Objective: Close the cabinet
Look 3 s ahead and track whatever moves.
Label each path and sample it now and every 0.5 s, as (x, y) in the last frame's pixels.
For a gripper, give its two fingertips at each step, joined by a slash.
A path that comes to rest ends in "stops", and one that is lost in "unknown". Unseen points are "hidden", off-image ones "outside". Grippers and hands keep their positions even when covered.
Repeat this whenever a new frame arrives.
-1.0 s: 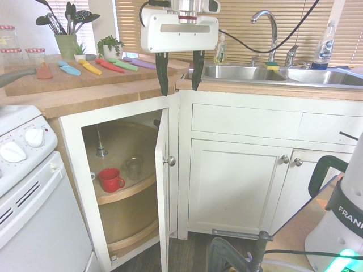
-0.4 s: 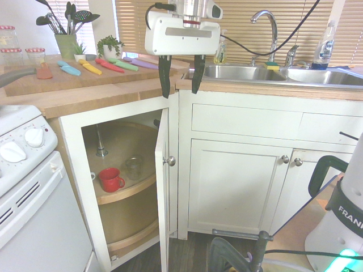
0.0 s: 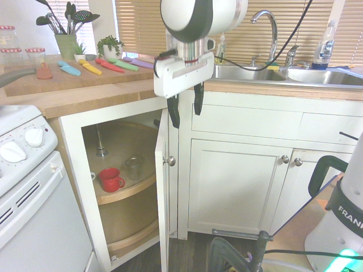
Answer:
white cabinet door with silver knob: (163, 194) (163, 194) (163, 194) (162, 194) (161, 194) (154, 192) (139, 186)
robot gripper: (176, 128)/(198, 115) (172, 148)/(189, 134) (172, 147)/(187, 135) (171, 147)/(181, 139) (169, 147)/(174, 143) (154, 146)/(157, 144) (125, 143)/(128, 142)

